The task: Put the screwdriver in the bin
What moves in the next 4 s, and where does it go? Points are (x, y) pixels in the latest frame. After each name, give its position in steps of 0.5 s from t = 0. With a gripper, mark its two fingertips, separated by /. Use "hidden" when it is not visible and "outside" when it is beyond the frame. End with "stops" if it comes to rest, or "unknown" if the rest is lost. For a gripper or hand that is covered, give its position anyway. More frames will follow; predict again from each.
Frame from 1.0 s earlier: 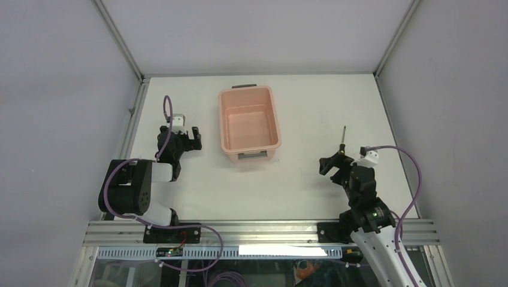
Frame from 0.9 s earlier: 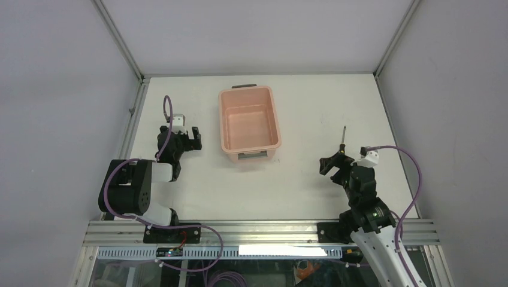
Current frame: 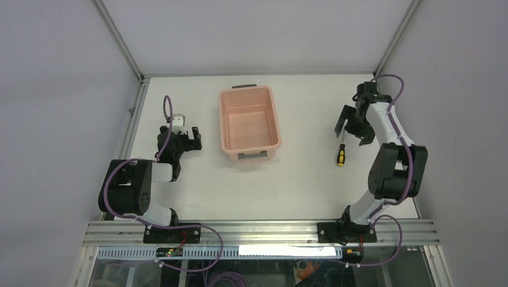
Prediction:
black and yellow screwdriver: (342, 147) (341, 147) (350, 113) (310, 115) (261, 122) (250, 130) stops
robot's right gripper: (339, 136)/(359, 143) (339, 155)/(341, 156) (347, 120)/(351, 122) (316, 109)/(320, 110) (247, 123)/(252, 122) (252, 144)/(256, 143) (246, 136)/(258, 135) (261, 105)/(286, 102) (313, 136)/(335, 139)

